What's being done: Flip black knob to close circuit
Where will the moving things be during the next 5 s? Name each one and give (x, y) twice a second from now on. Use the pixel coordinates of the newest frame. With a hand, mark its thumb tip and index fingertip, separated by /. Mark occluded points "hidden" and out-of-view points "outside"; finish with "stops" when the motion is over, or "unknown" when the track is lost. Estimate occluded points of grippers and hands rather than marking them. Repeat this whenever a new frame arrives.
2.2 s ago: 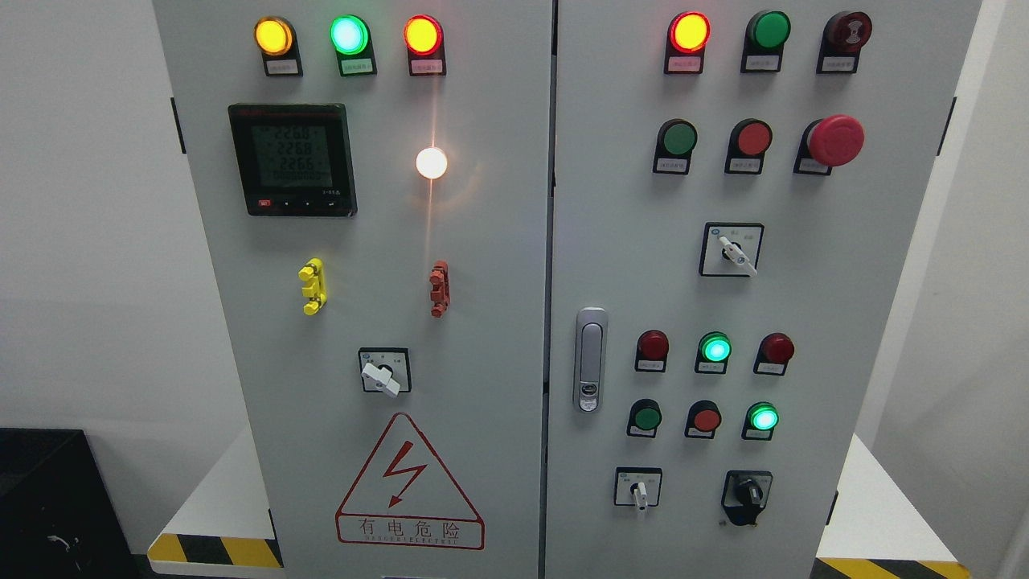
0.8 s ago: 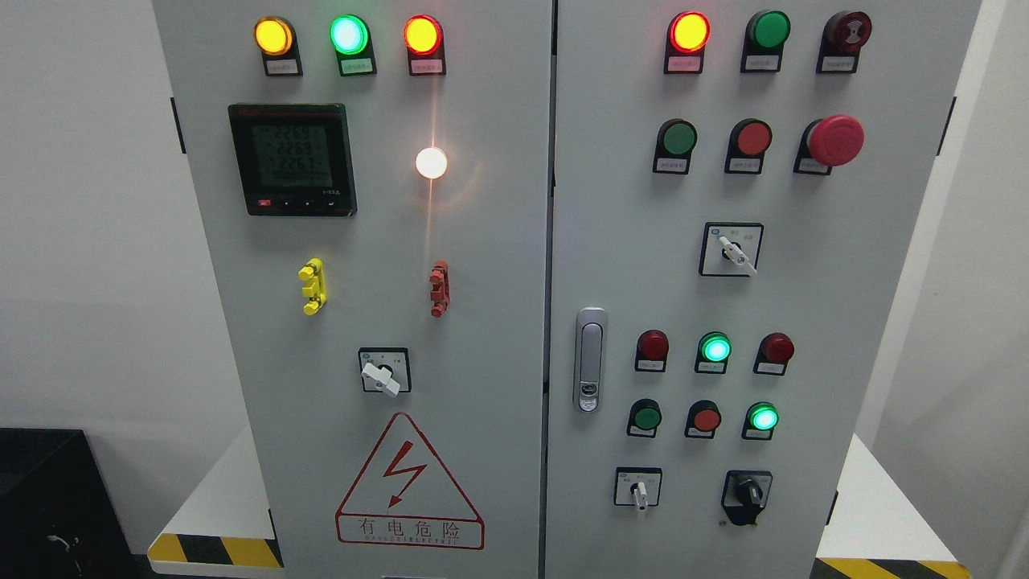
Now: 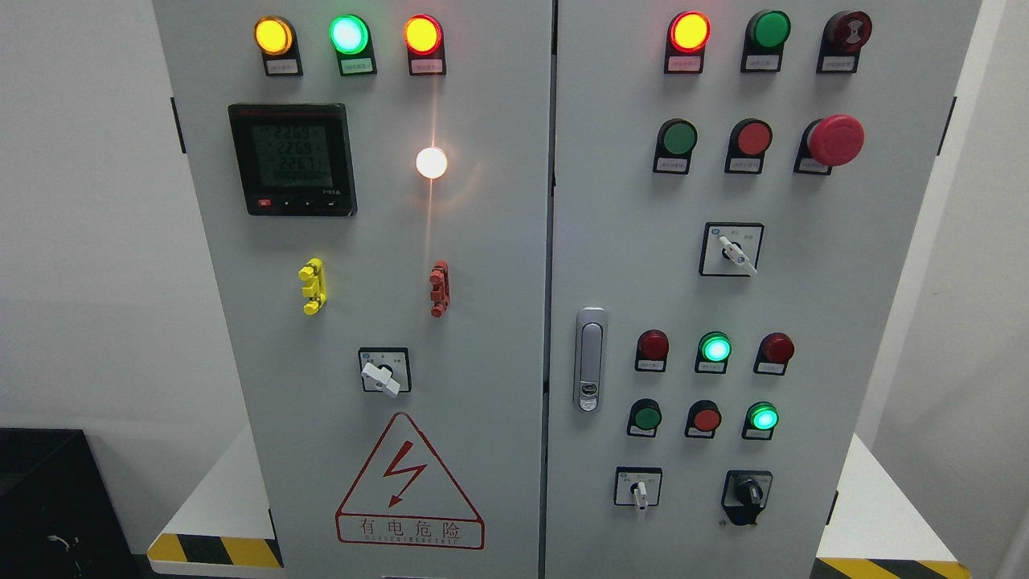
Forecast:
grey robot hand: outside outside outside outside outside outside outside (683, 566)/(746, 566) (696, 550)/(758, 552) (712, 528)/(774, 534) (718, 518)/(781, 526)

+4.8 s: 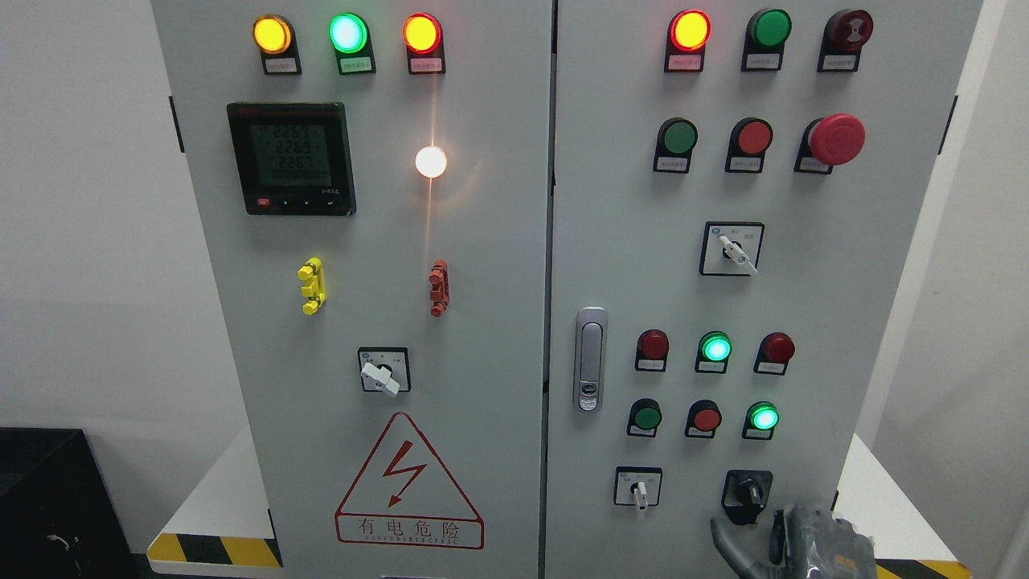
grey robot hand: (715, 519)/(778, 528) (723, 515)/(786, 523) (730, 513)/(791, 521) (734, 512)/(795, 520) (735, 511)/(797, 519) (741, 514)/(805, 521) (749, 517)/(814, 523) (757, 519)/(823, 524) stops

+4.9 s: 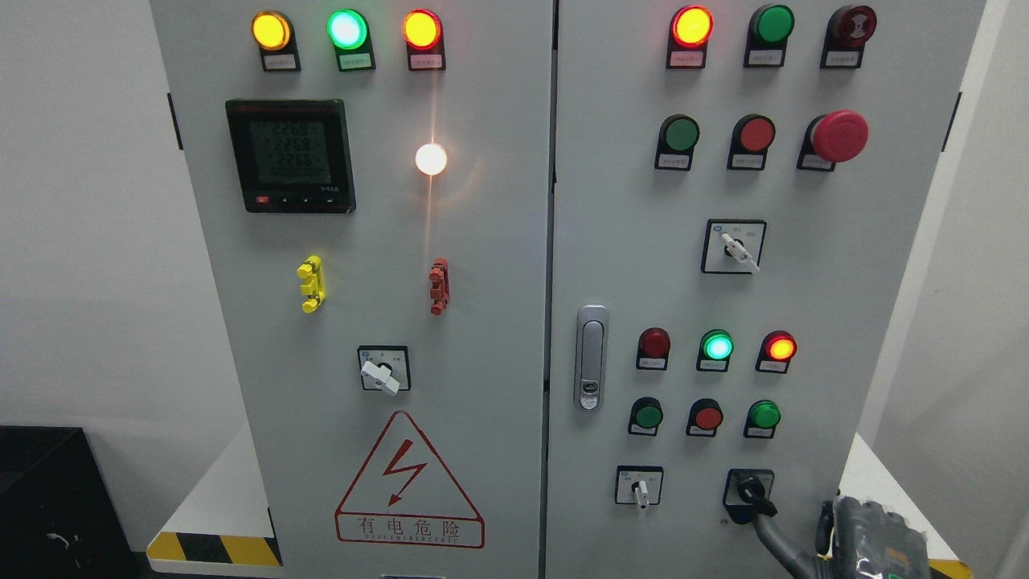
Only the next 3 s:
grey robot hand: (761, 518)/(826, 518) (753, 514)/(817, 516) (738, 515)/(804, 519) (725, 530)/(789, 537) (724, 559)/(787, 563) outside outside

